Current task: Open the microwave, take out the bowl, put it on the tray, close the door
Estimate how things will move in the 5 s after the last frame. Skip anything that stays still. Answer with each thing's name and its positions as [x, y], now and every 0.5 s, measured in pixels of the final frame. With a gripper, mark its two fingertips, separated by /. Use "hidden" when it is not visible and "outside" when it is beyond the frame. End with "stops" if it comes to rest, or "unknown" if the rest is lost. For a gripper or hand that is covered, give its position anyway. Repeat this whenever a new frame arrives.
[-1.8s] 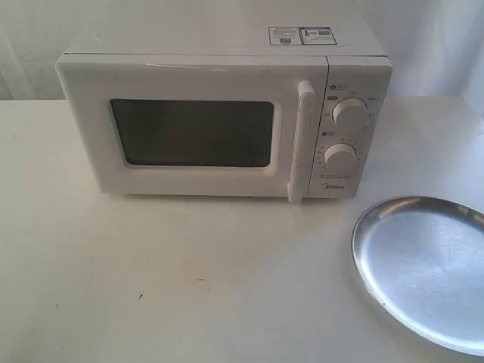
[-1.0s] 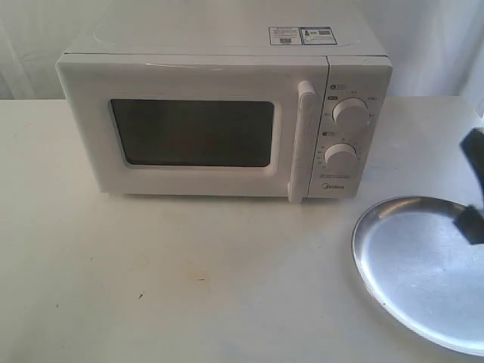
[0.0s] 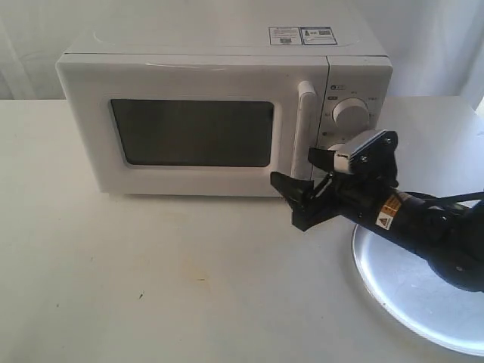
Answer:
white microwave door: [194, 126] [194, 126] [194, 126] [194, 126] [191, 141] [186, 159] [170, 179] [123, 208] [67, 218] [46, 216] [44, 216]
robot's right gripper: [285, 173]/[321, 149] [289, 156]/[301, 148] [285, 160]/[296, 150] [284, 161]/[295, 151] [274, 184]/[283, 171] [252, 242]/[265, 208] [260, 222]/[265, 203] [197, 188]/[197, 188] [197, 114]/[213, 92] [188, 131]/[217, 98] [211, 128]/[213, 126]

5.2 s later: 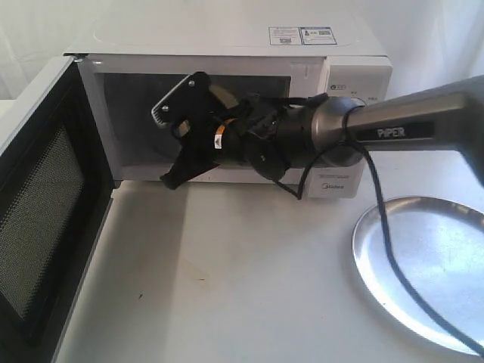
white microwave door: [44, 216] [44, 216] [44, 216] [44, 216] [44, 216] [44, 216] [74, 198] [194, 126] stops
cream bowl: [208, 115] [335, 202] [417, 217] [413, 229] [414, 228] [414, 228] hidden [414, 228] stops
robot's right gripper: [194, 133]/[196, 131] [306, 227]/[308, 224] [389, 240]/[390, 237] [389, 247]/[402, 224] [337, 200]/[337, 199] [12, 87]/[12, 87] outside [167, 53]/[167, 53] [226, 35]/[226, 35] [325, 93]/[325, 93] [395, 179]/[395, 179]

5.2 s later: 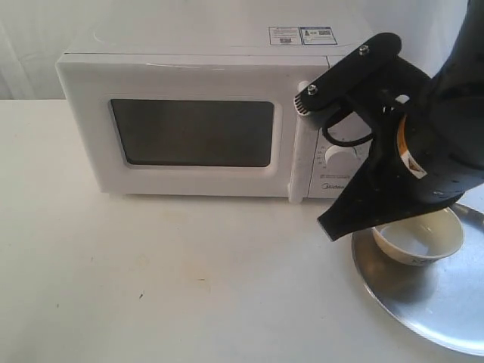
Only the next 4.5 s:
robot's right gripper: [395, 180]/[395, 180] [364, 165]/[364, 165] outside outside outside outside stops

